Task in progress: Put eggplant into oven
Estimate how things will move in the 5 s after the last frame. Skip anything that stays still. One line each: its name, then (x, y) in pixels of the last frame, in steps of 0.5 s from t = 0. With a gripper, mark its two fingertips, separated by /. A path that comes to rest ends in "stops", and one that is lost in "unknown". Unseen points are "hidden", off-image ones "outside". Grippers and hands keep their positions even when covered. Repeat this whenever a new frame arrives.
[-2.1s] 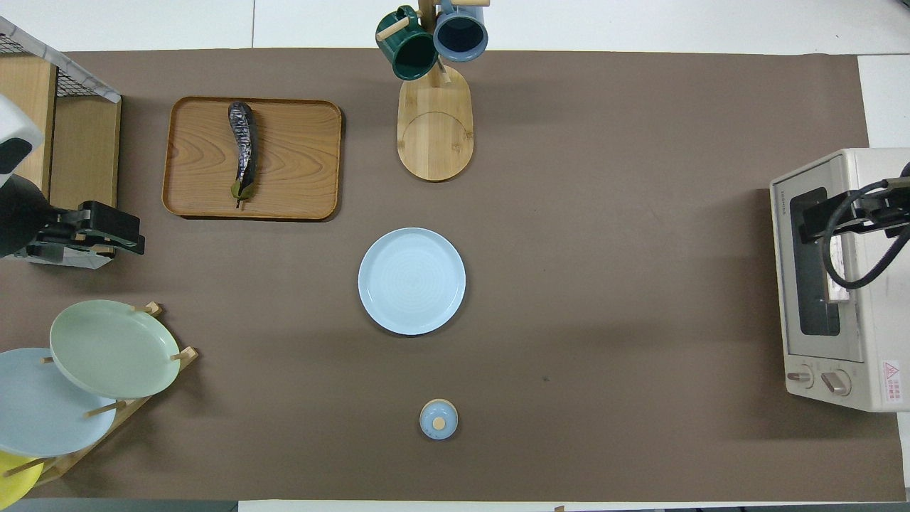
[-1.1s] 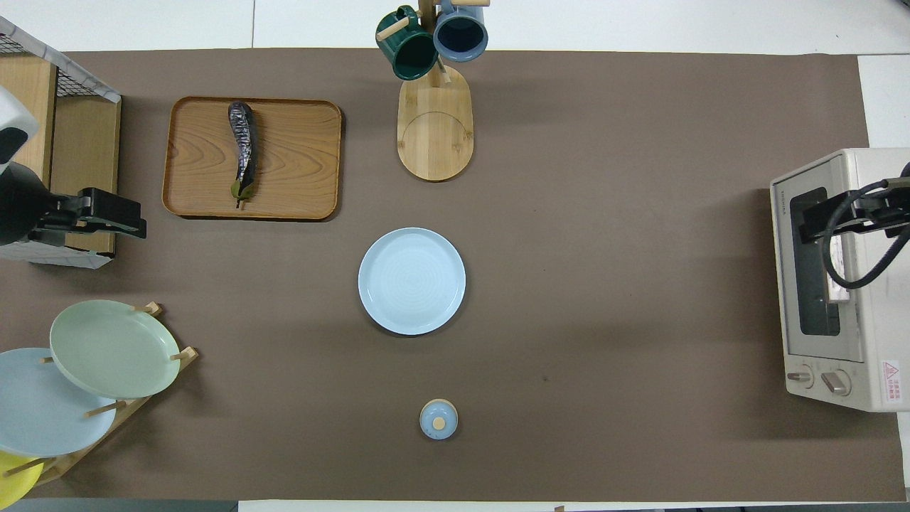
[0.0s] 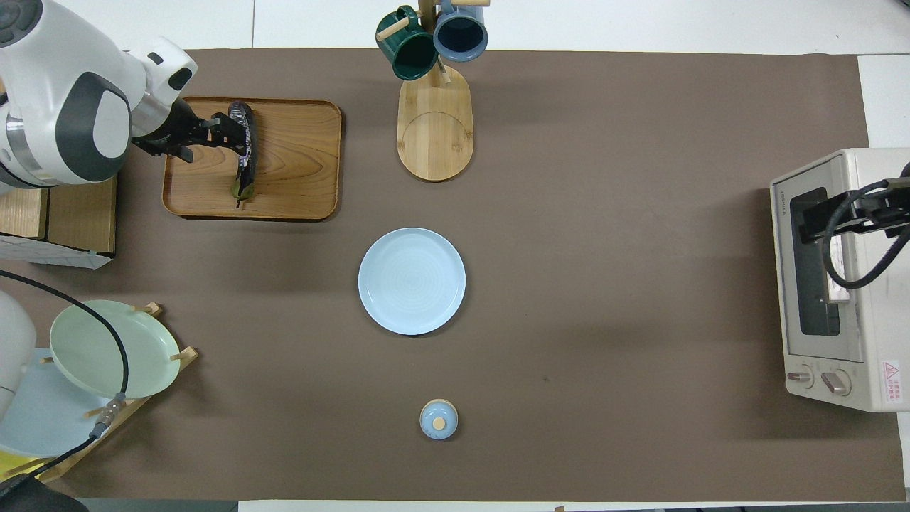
dark purple eggplant: (243, 151) (243, 151) (243, 151) (244, 151) (246, 151) (242, 149) (307, 182) (394, 244) (412, 271) (422, 275) (421, 276)
robot's left gripper: (239, 147)/(189, 154) (259, 144)/(212, 149) (266, 153)/(219, 156) (268, 160)/(223, 161) (257, 162)/(243, 162) (248, 161)/(234, 162) (320, 195)/(305, 195) (411, 262)/(396, 262) (415, 278)/(401, 277) (415, 264)/(371, 265) (270, 192)/(210, 198)
robot's right gripper: (887, 228)/(807, 233) (887, 228)/(807, 233) (887, 228)/(807, 233) (887, 228)/(807, 233) (887, 228)/(807, 233) (887, 228)/(807, 233) (887, 228)/(807, 233) (887, 228)/(807, 233) (887, 228)/(807, 233) (871, 236)/(814, 244) (831, 234)/(830, 234)

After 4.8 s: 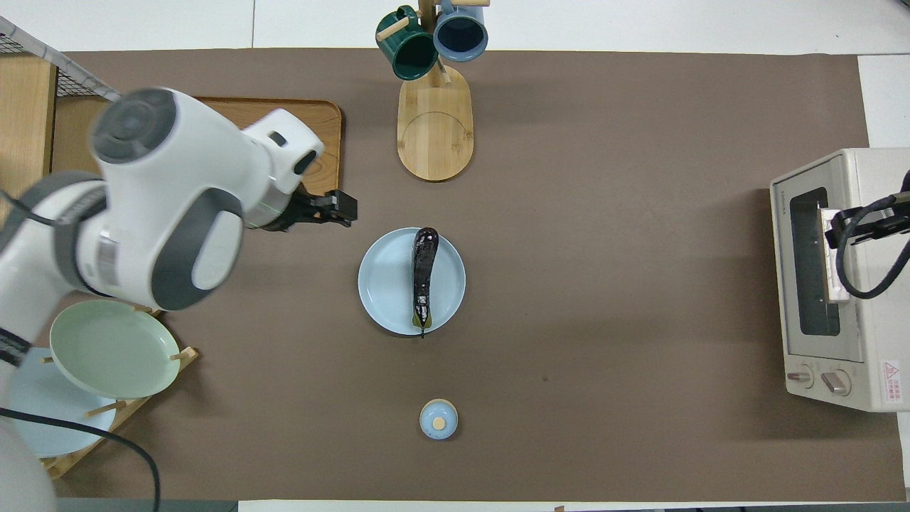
toaster oven door: (818, 260) (818, 260) (818, 260) (818, 260) (806, 260) (784, 261) (758, 264) (747, 265) (738, 267) stops
robot's left gripper: (347, 217)/(291, 223) (205, 184)/(141, 193) (185, 226)/(116, 234) (157, 223)/(82, 230) (144, 256)/(66, 260) (141, 244)/(64, 250) (137, 238)/(61, 245) stops
robot's right gripper: (853, 235)/(831, 239) (835, 245)/(834, 245) (831, 253)/(831, 253) (835, 259)/(834, 259) (824, 263)/(824, 263) (760, 266)/(759, 266) (714, 266)/(713, 266) (700, 267)/(700, 267) (663, 275)/(663, 275) (580, 278)/(580, 279) (489, 281)/(460, 287)

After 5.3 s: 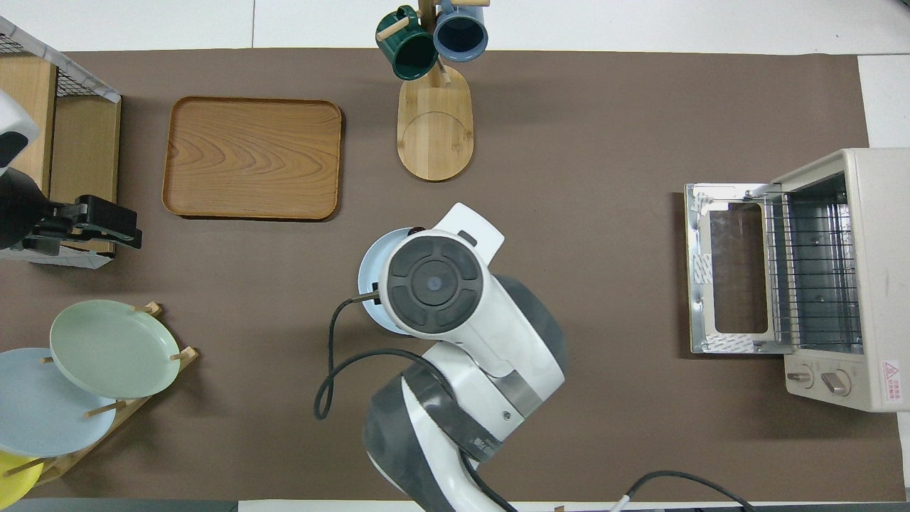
dark purple eggplant: (419, 276) (419, 276) (419, 276) (421, 274) (434, 267) (524, 235) (664, 195) hidden hidden hidden hidden
light blue plate: (411, 280) (411, 280) (411, 280) (415, 280) (429, 276) (519, 244) (680, 213) hidden hidden hidden hidden
robot's right gripper: (443, 284)/(412, 288) (382, 282)/(349, 285) (368, 282)/(337, 286) (366, 295)/(350, 298) (377, 287)/(374, 288) (462, 243)/(460, 243) (625, 219)/(623, 219) (690, 244)/(688, 245) (737, 265)/(736, 265) (754, 272)/(753, 272) (759, 272)/(742, 276)

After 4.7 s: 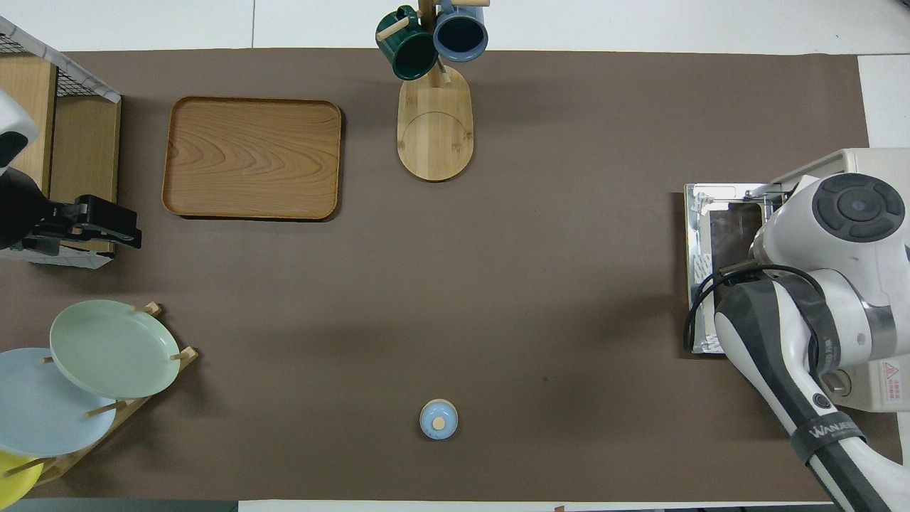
light blue plate: hidden hidden hidden (820, 267) (820, 267) (820, 267) (820, 267) (847, 267) stops
toaster oven door: (738, 267) (738, 267) (738, 267) (738, 267) (738, 267) (745, 266) (768, 263) (809, 260) (818, 260) stops
robot's right gripper: (758, 272)/(747, 275) (748, 269)/(731, 273) (678, 260)/(678, 260) (653, 264)/(653, 264) (678, 258)/(677, 258) (680, 258)/(679, 258) (733, 242)/(732, 242) (831, 235)/(830, 236) (852, 235)/(851, 235) (857, 232)/(836, 238) (875, 219)/(803, 243)

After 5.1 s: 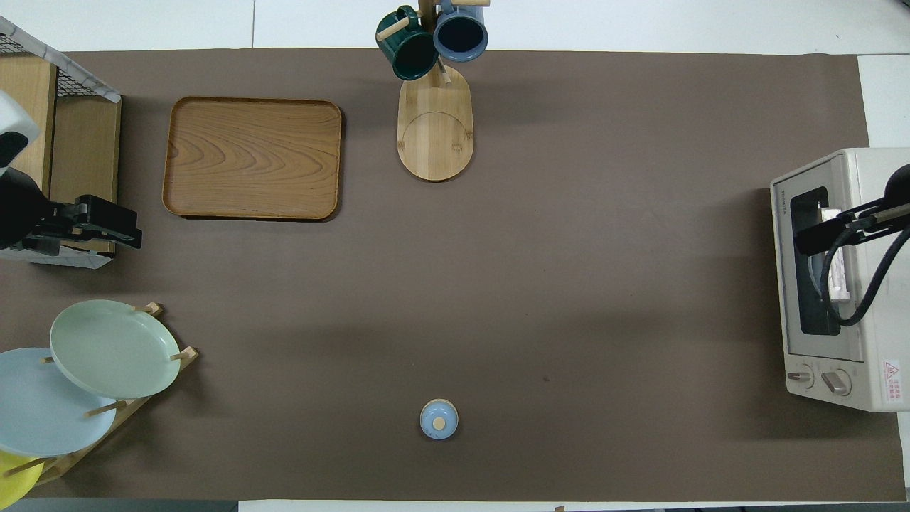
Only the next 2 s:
robot's right gripper: (876, 219)/(803, 243) (872, 225)/(796, 240) (901, 226)/(823, 236) outside/(833, 225) outside/(837, 220)

